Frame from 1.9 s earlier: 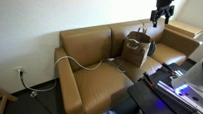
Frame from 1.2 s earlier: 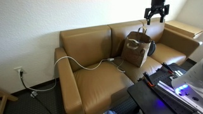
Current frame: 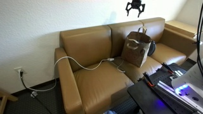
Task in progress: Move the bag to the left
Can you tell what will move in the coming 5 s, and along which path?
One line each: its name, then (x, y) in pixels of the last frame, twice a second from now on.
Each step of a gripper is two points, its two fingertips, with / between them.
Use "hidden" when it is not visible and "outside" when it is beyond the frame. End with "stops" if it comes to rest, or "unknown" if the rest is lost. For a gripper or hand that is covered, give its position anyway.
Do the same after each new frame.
gripper: (137, 17)/(128, 16) (132, 23)/(124, 21) (136, 26)/(129, 24) (134, 29)/(127, 27) (134, 30)/(127, 29) (134, 30)/(127, 29) (128, 34)/(122, 33) (133, 35)/(127, 34) (132, 35)/(127, 34) (130, 38)/(125, 37) (129, 39)/(126, 38)

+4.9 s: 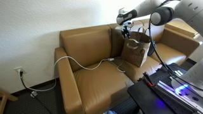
brown paper bag: (136, 48) (137, 48) (137, 47) (137, 46) (130, 45) (122, 44) (121, 40) (128, 41) (122, 44) (120, 48) (116, 49)
gripper: (129, 39)/(125, 38) (129, 39)/(128, 38) (128, 38)/(128, 38) (129, 34)/(129, 34) (127, 31)/(127, 31) (125, 26)/(125, 26) (123, 20)/(123, 20) (124, 21)/(124, 21) (122, 25)/(122, 25) (117, 28)/(117, 28) (114, 31)/(114, 31)

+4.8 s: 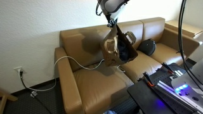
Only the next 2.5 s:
brown paper bag: (118, 48) (113, 51) (108, 55) (102, 59) (96, 60) (89, 62)
gripper: (115, 29)/(115, 29) (114, 33)/(114, 33) (100, 40)/(100, 40) (91, 39)/(90, 39) (87, 39)/(87, 39) (89, 34)/(87, 36)

